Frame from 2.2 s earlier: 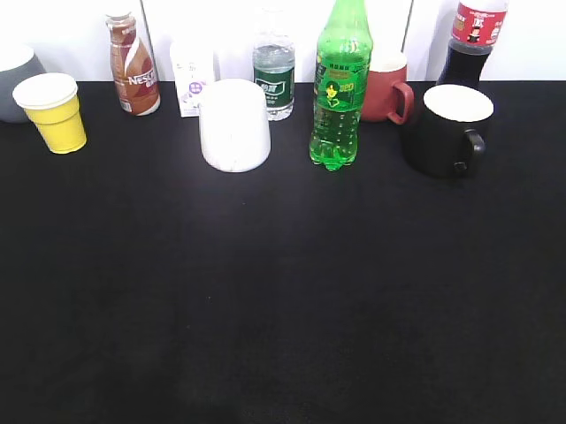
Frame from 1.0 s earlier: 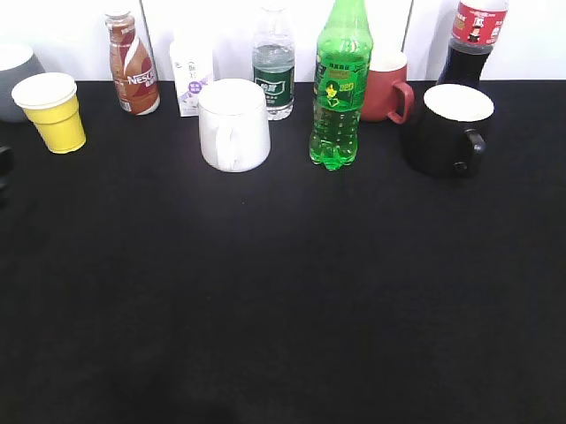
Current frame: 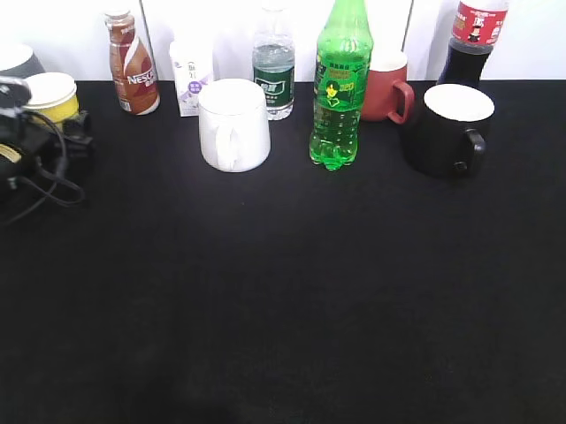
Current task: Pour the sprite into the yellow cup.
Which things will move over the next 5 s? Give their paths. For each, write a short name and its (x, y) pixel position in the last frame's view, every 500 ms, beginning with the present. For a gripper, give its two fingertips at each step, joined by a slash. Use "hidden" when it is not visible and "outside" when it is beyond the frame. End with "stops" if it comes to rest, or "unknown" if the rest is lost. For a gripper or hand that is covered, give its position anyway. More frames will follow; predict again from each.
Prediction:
yellow paper cup: (51, 113) (55, 115) (58, 117) (71, 135) (71, 135) (71, 134) (70, 132) (70, 131) (79, 140) (114, 176) (140, 202)
green Sprite bottle: (341, 81) (341, 81) (341, 81) (341, 81) (341, 81) (341, 81) (341, 80) (337, 78) (348, 61) (297, 77) (271, 96)
robot's left gripper: (36, 121)/(85, 123) (58, 117)/(89, 120) (60, 109)/(94, 125) (80, 137)/(111, 157) (80, 137)/(111, 157) (80, 135)/(111, 156) (80, 133)/(111, 153) (80, 132)/(111, 152) (82, 133)/(113, 155) (143, 189)/(165, 216) (154, 200)/(174, 231)
robot's right gripper: outside outside outside outside (348, 97)/(406, 98) (316, 105)/(369, 106) (313, 86)/(360, 88) (311, 92)/(344, 91) (321, 60)/(362, 50) (282, 102)/(305, 59) (291, 85)/(301, 38)

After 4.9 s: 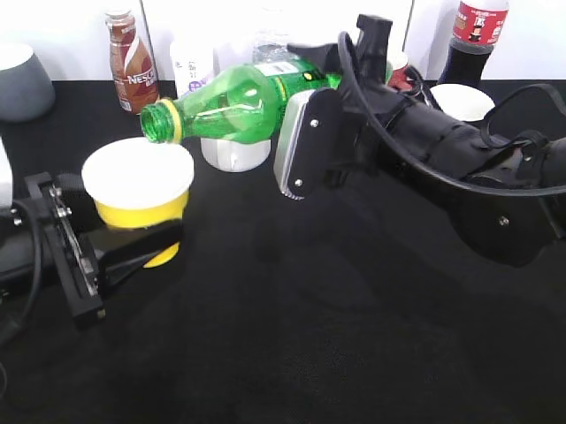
yellow paper cup: (140, 201) (141, 204) (142, 207) (131, 193) (77, 139) (45, 116) (75, 126) stops
green Sprite bottle: (270, 97) (274, 92) (278, 86) (276, 66) (321, 44) (324, 42) (327, 44) (346, 52) (343, 70) (340, 79) (345, 86)
robot's left gripper: (152, 198)/(172, 227) (154, 203)/(174, 234) (154, 203)/(174, 234) (149, 194)/(170, 222) (61, 132)/(96, 142) (51, 126)/(83, 126) (67, 134)/(106, 138) (5, 180)/(56, 185) outside outside outside
robot's right gripper: (288, 96)/(299, 49) (298, 71)/(305, 23) (298, 70)/(305, 23) (291, 76)/(313, 29) (281, 63)/(321, 44) (281, 61)/(320, 46) (281, 61)/(321, 46) (316, 48)/(357, 43) (316, 86)/(349, 85) (310, 100)/(352, 96) (350, 110)/(399, 106)

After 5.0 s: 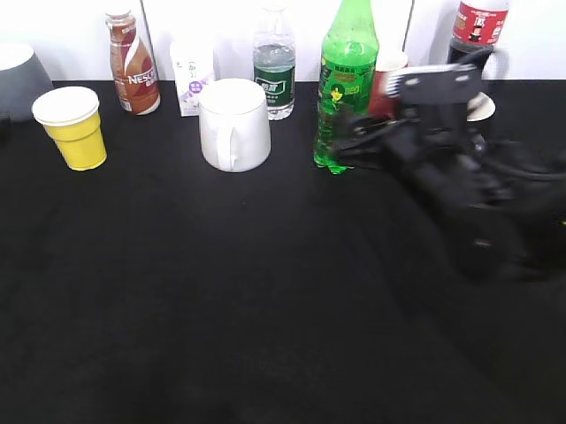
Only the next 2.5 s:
robot's right gripper: (346, 112)/(394, 108) (375, 230)/(425, 212) outside outside outside outside

